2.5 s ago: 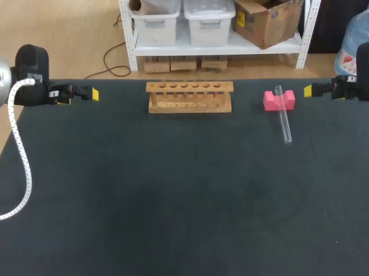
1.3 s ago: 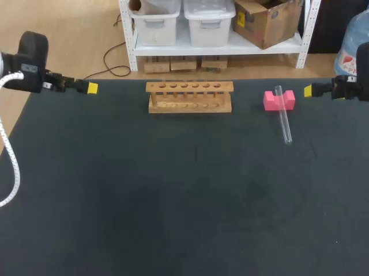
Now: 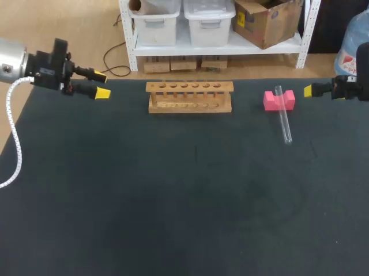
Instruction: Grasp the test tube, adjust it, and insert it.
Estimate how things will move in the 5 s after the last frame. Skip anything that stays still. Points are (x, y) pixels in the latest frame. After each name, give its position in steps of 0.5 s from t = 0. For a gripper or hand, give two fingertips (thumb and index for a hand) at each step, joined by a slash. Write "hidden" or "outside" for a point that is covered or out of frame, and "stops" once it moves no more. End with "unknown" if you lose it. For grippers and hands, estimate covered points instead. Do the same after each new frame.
robot's right gripper: (307, 93)/(333, 95) (307, 93)/(333, 95) (307, 93)/(333, 95) (304, 95)/(330, 95) (286, 96)/(314, 93) (277, 108)/(307, 103) (274, 113)/(304, 107) (273, 116)/(303, 110) (270, 117)/(301, 112) (269, 116)/(300, 112) (269, 115)/(297, 113)

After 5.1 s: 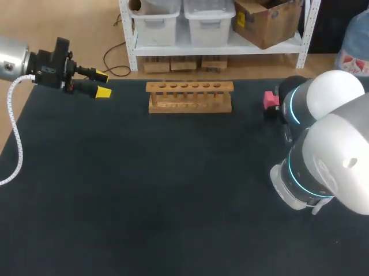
clear glass test tube: (284, 115) (284, 115) (284, 114) (283, 110) (271, 105) (250, 101) (229, 98) (215, 96) (212, 96) (211, 98) (211, 100)
robot's right gripper: (271, 116)/(295, 115) (277, 116)/(289, 116) (280, 117)/(287, 116) (280, 112)/(287, 112) (268, 105)/(276, 105) (240, 96)/(248, 96) (221, 96)/(228, 96) (210, 98)/(217, 98) (208, 100)/(215, 100) (207, 103)/(214, 103) (208, 104)/(215, 104)

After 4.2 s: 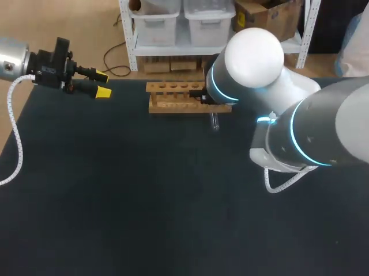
clear glass test tube: (210, 97) (211, 99) (211, 101) (211, 99) (216, 91) (221, 91) stops
robot's right gripper: (207, 101)/(214, 101) (208, 104)/(214, 104) (208, 103)/(214, 103) (207, 101)/(214, 101) (212, 95)/(220, 95) (217, 93)/(224, 93) stops

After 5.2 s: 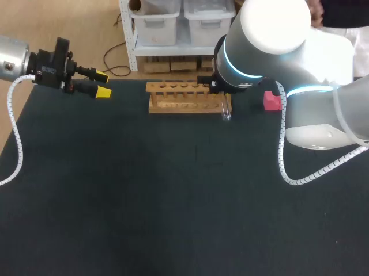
clear glass test tube: (221, 90) (221, 90) (219, 92) (216, 94) (212, 96) (209, 99) (209, 102) (211, 100) (215, 95) (219, 92) (220, 92)
robot's right gripper: (217, 92)/(225, 92) (217, 92)/(225, 92) (216, 95)/(223, 95) (211, 98)/(218, 98) (208, 98)/(216, 98) (206, 100)/(213, 100) (205, 103)/(212, 103) (206, 103)/(213, 103) (211, 97)/(218, 97) (214, 93)/(222, 93) (214, 93)/(222, 93)

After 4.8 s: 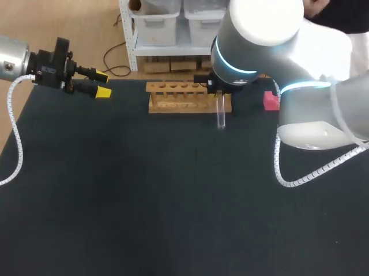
clear glass test tube: (220, 91) (220, 92) (220, 92) (219, 91) (219, 91) (220, 93) (219, 94) (214, 96) (210, 98) (208, 101) (208, 104)
human hand: outside outside (234, 99)/(219, 105) (239, 98)/(231, 99) (243, 97)/(240, 93) outside outside outside outside outside outside
robot's right gripper: (215, 93)/(223, 93) (215, 93)/(223, 93) (215, 93)/(223, 93) (215, 93)/(224, 93) (215, 93)/(223, 93) (215, 93)/(223, 93) (218, 97)/(226, 97) (212, 98)/(220, 98) (206, 101)/(213, 101) (205, 103)/(212, 103) (205, 105)/(212, 105)

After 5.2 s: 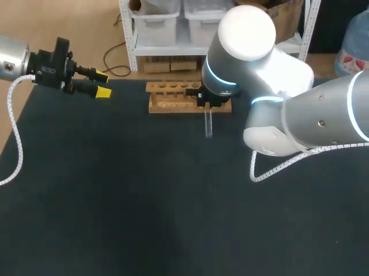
clear glass test tube: (208, 105) (209, 101) (213, 94) (219, 93) (222, 93) (222, 86) (217, 76) (218, 60) (220, 54) (216, 53) (213, 53)
robot's right gripper: (204, 106)/(211, 106) (205, 103)/(212, 103) (210, 97)/(217, 97) (215, 95)/(223, 95) (217, 95)/(225, 95) (217, 95)/(225, 95) (209, 83)/(218, 84) (210, 68)/(218, 70) (215, 56)/(223, 56) (213, 53)/(221, 53) (209, 50)/(217, 50)

